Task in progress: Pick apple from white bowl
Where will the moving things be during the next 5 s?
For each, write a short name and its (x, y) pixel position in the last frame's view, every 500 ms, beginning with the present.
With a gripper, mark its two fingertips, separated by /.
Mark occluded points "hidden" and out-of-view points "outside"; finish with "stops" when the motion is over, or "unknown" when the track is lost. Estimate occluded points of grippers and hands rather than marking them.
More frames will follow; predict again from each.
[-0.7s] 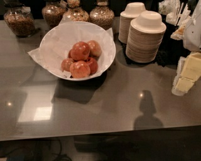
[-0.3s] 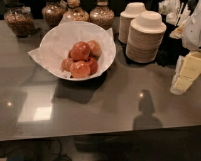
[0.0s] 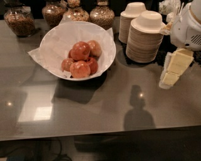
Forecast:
robot gripper: (164, 86)/(161, 32) (142, 70)/(135, 14) (127, 63)/(122, 10) (117, 62)/(114, 13) (105, 60)/(103, 12) (98, 58)/(96, 11) (93, 60)/(91, 17) (87, 59)/(87, 22) (84, 58)/(84, 26) (82, 59)/(83, 30) (83, 62)/(82, 35)

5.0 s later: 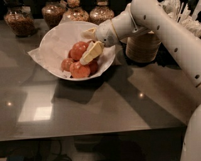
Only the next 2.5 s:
robot gripper: (83, 62)/(82, 35) (82, 63)/(81, 37) (81, 61)/(81, 39) (79, 58)/(79, 41) (78, 57)/(79, 42) (77, 54)/(77, 39)

